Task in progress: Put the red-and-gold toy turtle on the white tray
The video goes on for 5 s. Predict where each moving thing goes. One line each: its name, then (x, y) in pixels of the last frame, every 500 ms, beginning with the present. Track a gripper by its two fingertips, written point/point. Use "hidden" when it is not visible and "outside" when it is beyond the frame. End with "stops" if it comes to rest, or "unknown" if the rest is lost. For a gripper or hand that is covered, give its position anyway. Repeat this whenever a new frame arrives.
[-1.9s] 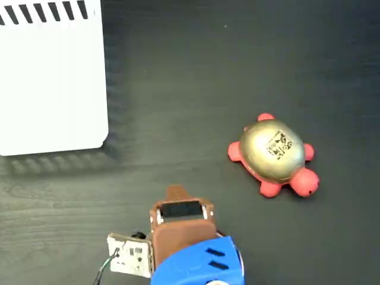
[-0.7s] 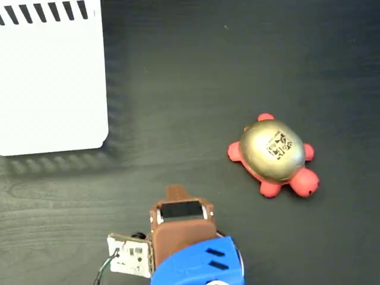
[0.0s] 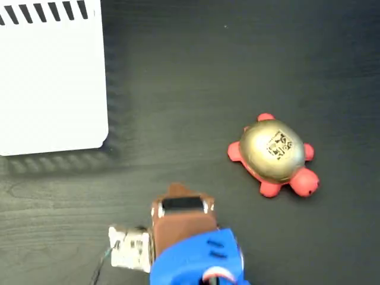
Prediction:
brown robot gripper: (176, 184)/(177, 190) (225, 158)/(224, 164) (262, 159)/(261, 165) (264, 154)/(260, 169) (266, 149)/(258, 173) (270, 142)/(258, 179) (274, 134)/(257, 185) (276, 130)/(258, 187) (277, 128)/(259, 186) (277, 128)/(262, 181) (279, 129)/(265, 178)

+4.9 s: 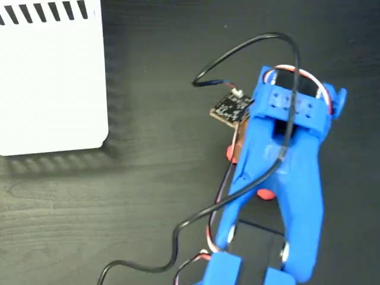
red-and-gold toy turtle: (273, 157) (272, 160) (194, 93) (118, 32) (66, 44) (30, 54) (46, 60) (46, 59) (45, 65) stops
brown robot gripper: (277, 128)/(264, 177) (278, 128)/(264, 178) (194, 65)/(193, 119) (111, 8)/(123, 64) (59, 18)/(76, 74) (22, 27)/(42, 83) (35, 33)/(54, 89) (35, 33)/(54, 89) (33, 35)/(56, 98) (32, 34)/(57, 104) (65, 46)/(85, 104)

